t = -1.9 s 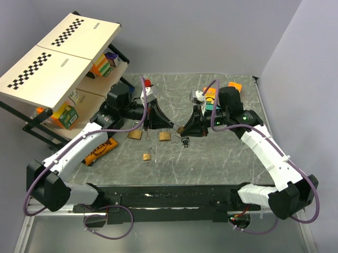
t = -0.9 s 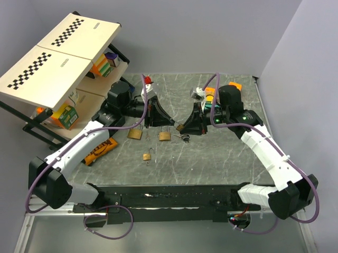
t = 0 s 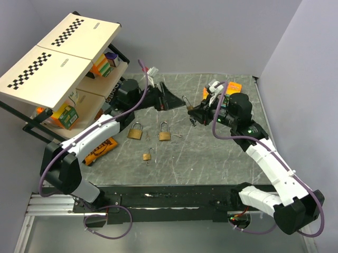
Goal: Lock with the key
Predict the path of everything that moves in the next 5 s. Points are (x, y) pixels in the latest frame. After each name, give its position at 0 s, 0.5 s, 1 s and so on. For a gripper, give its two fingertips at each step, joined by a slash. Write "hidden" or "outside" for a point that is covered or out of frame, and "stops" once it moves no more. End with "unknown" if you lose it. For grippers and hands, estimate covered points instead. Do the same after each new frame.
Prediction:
small brass padlock: (187, 104) (188, 103) (187, 100) (186, 100) (182, 99) (182, 99) (181, 100) (170, 81) (183, 116) (190, 138) (195, 138)
key with black keychain: (193, 120) (190, 118) (189, 116) (189, 114) (186, 112) (187, 109) (186, 107) hidden hidden (208, 138) (210, 138)
robot's left gripper: (178, 103)/(185, 103) (187, 103)/(192, 102) (186, 103)/(191, 102) (188, 102)/(190, 101) (183, 100)/(185, 99) (183, 101)/(185, 100) (181, 100)/(183, 99) (173, 84)/(175, 82) (182, 113)/(186, 113) (189, 140)/(193, 139) (196, 140)/(199, 140)
robot's right gripper: (188, 111)/(190, 110) (185, 109)/(186, 108) (186, 106)/(188, 105) (184, 107)/(189, 103) (186, 114)/(192, 108) (184, 110)/(187, 107) (185, 107)/(185, 107) (187, 113)/(187, 113) (200, 119)/(200, 119) (204, 133)/(204, 133) (207, 133)/(207, 133)

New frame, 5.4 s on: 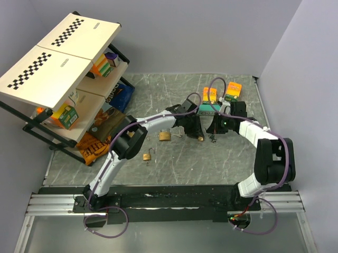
medium brass padlock: (148, 155) (148, 155) (148, 155) (148, 155) (148, 155) (148, 155) (148, 155) (148, 155) (156, 147) (177, 129) (183, 125)
small silver key: (147, 163) (147, 163) (147, 163) (147, 163) (147, 163) (147, 163) (147, 163) (148, 162) (158, 154) (180, 136) (185, 132)
robot's left gripper: (199, 138)/(203, 137) (197, 138)/(205, 136) (189, 125)/(199, 123) (170, 119)/(181, 119) (145, 127)/(151, 139) (137, 149)/(138, 161) (144, 149)/(143, 161) (146, 154)/(145, 159) (153, 147)/(154, 151) (173, 131)/(176, 135) (180, 128)/(183, 132)
robot's right gripper: (208, 131)/(208, 131) (208, 129)/(208, 129) (206, 131)/(206, 131) (204, 127)/(209, 128) (200, 122)/(212, 123) (201, 122)/(212, 120) (201, 126)/(213, 123) (202, 128)/(214, 125) (200, 129)/(212, 128) (187, 130)/(193, 130) (183, 129)/(186, 129)

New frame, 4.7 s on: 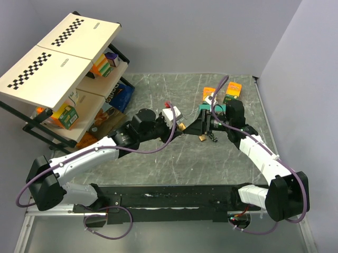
medium brass padlock: (182, 125) (183, 125) (186, 122) (191, 117) (189, 124) (182, 137) (180, 143) (180, 144) (180, 143) (181, 134) (183, 130)
small silver key: (184, 133) (186, 132) (187, 132) hidden hidden hidden hidden hidden hidden (191, 132) (192, 131)
robot's left gripper: (179, 127)/(181, 132) (181, 128)/(184, 132) (178, 123)/(186, 133) (163, 108)/(170, 117) (171, 117)/(173, 133) (171, 124)/(170, 139) (177, 130)/(175, 141) (178, 135)/(177, 139) (176, 140)/(176, 140) (176, 131)/(176, 131) (178, 130)/(178, 130)
robot's right gripper: (183, 130)/(188, 130) (183, 129)/(185, 129) (184, 127)/(184, 127) (195, 119)/(195, 118) (192, 128)/(192, 127) (185, 142)/(185, 140) (183, 146)/(183, 144) (182, 147)/(182, 146) (182, 147)/(182, 145) (186, 147)/(188, 129) (187, 143)/(189, 126)

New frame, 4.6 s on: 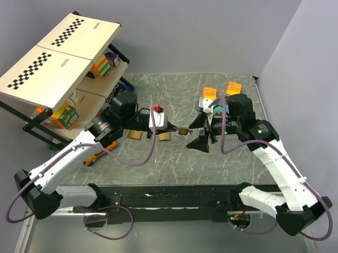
medium brass padlock: (182, 131) (183, 130) (184, 131) (184, 132) (184, 131) (183, 132) (183, 134) (183, 134) (184, 137) (183, 138) (182, 140)
robot's left gripper: (176, 129)/(176, 129) (178, 130)/(178, 130) (178, 131)/(178, 131) (178, 132)/(178, 132) (178, 131)/(178, 133) (172, 130)/(172, 135) (173, 132)/(173, 137) (174, 136)/(174, 136) (176, 139)/(176, 139) (177, 141)/(177, 141) (178, 143)/(178, 144)
robot's right gripper: (187, 145)/(189, 127) (187, 142)/(189, 127) (187, 139)/(188, 127) (186, 135)/(186, 129) (185, 134)/(185, 131) (185, 134)/(185, 131) (185, 136)/(185, 133) (185, 137)/(185, 135) (185, 139)/(184, 137) (183, 142)/(183, 139) (182, 143)/(182, 141)

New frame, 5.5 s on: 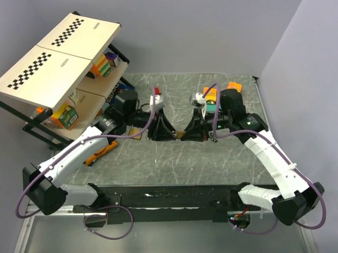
medium brass padlock: (180, 135) (182, 126) (181, 126) (179, 126) (178, 127) (178, 128) (177, 125) (174, 120) (172, 119) (171, 121) (170, 122)
small silver key: hidden hidden hidden (186, 129) (186, 129) (186, 130) (188, 130) (214, 127) (236, 129) (240, 136) (241, 140)
robot's left gripper: (176, 132)/(176, 137) (171, 118)/(171, 125) (175, 123)/(175, 127) (175, 126)/(175, 126) (174, 126)/(174, 126) (174, 126)/(174, 127) (174, 125)/(174, 125) (169, 118)/(169, 118) (168, 119)/(168, 119) (167, 120)/(167, 120) (166, 121)/(166, 121)
robot's right gripper: (181, 137)/(181, 135) (183, 129)/(183, 127) (181, 130)/(181, 128) (181, 133)/(181, 128) (187, 134)/(187, 127) (185, 129)/(185, 128) (188, 129)/(188, 129) (211, 126)/(211, 126) (241, 129)/(241, 129) (241, 136)/(241, 136) (237, 138)/(244, 139)

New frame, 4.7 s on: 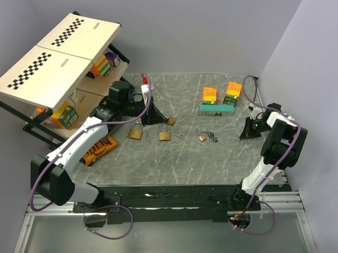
medium brass padlock: (170, 121) (170, 122) (173, 121) (175, 124) (176, 125) (176, 125) hidden (229, 139) stops
robot's left gripper: (167, 120)/(167, 120) (166, 122)/(166, 122) (170, 120)/(170, 120) (173, 123)/(173, 123) (174, 123)/(174, 123) (173, 123)/(174, 123) (160, 106)/(170, 111) (159, 105)/(169, 109) (157, 107)/(167, 111) (154, 107)/(165, 110) (141, 96)/(154, 100)
robot's right gripper: (241, 138)/(241, 138) (236, 135)/(247, 136) (206, 123)/(216, 112) (177, 138)/(182, 119) (173, 130)/(177, 116) (174, 127)/(177, 119) (209, 128)/(214, 123) (225, 141)/(232, 140) (225, 141)/(232, 140) (222, 140)/(234, 139) (224, 120)/(240, 118)

